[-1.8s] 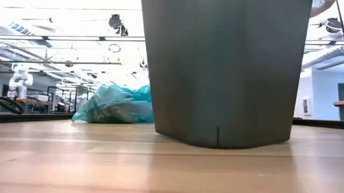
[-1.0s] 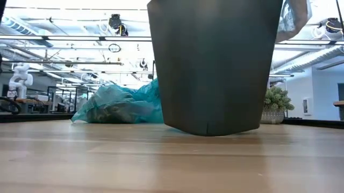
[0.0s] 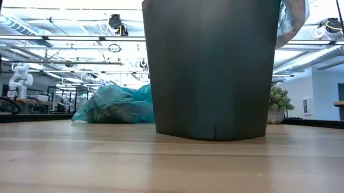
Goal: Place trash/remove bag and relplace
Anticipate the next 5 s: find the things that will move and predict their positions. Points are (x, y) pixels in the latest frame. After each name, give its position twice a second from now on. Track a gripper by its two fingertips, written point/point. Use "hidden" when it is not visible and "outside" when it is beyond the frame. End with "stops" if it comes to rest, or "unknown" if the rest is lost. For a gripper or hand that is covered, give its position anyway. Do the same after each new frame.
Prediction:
dark gray trash bin: (212, 60) (212, 60) (210, 60) (208, 60) (206, 61) (204, 61) (202, 61) (201, 61) (197, 61) (194, 61) (194, 61)
clear plastic bin liner: (290, 19) (285, 15) (282, 13) (279, 11) (276, 9) stops

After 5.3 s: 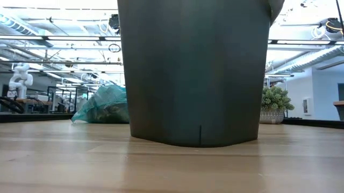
dark gray trash bin: (194, 61) (194, 61) (194, 61) (194, 61) (190, 62) (189, 62) (188, 62) (182, 61) stops
clear plastic bin liner: (275, 8) (275, 8) (275, 8) (275, 8) (273, 7) (272, 7) (273, 11) (260, 13) (262, 10) (264, 10) (264, 11)

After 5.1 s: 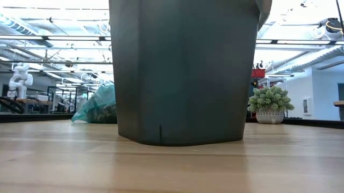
dark gray trash bin: (183, 61) (183, 61) (183, 61) (183, 61) (183, 61) (183, 61) (183, 61) (188, 62) (189, 62) (187, 62) (192, 62)
clear plastic bin liner: (264, 11) (264, 11) (264, 11) (264, 11) (264, 11) (263, 9) (262, 8) (270, 6) (273, 6) (274, 6) (280, 6)
robot's left gripper: outside outside outside outside outside outside outside outside (118, 4)/(118, 4) (124, 4)/(124, 4) (125, 3)/(125, 3)
robot's right gripper: outside outside outside outside outside outside outside outside outside (240, 9)/(240, 10) (243, 2)/(243, 2)

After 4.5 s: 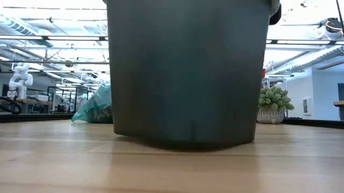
dark gray trash bin: (187, 62) (192, 62) (198, 63) (198, 63) (204, 63) (212, 63) stops
clear plastic bin liner: (274, 6) (280, 6) (286, 6) (285, 5) (289, 6) (295, 7) stops
robot's left gripper: (124, 4)/(124, 4) (125, 3)/(125, 3) outside (127, 15)/(127, 15) (132, 28)/(132, 28) (134, 13)/(134, 13) outside outside outside outside outside
robot's right gripper: (240, 9)/(240, 10) (243, 2)/(243, 2) outside outside outside outside outside outside outside outside outside

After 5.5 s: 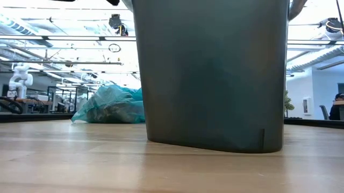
robot's right gripper: outside outside (214, 11)/(214, 11) outside (204, 12)/(204, 12) outside outside (230, 13)/(230, 13) outside (219, 14)/(219, 14) (221, 36)/(221, 36)

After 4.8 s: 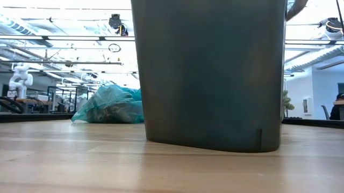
robot's right gripper: (221, 28)/(221, 28) (223, 47)/(223, 47) (223, 35)/(223, 35) (223, 31)/(223, 31) (223, 31)/(223, 31) (223, 29)/(223, 29) (223, 28)/(223, 28) (214, 31)/(214, 31) (220, 55)/(220, 55) (216, 12)/(216, 12) outside

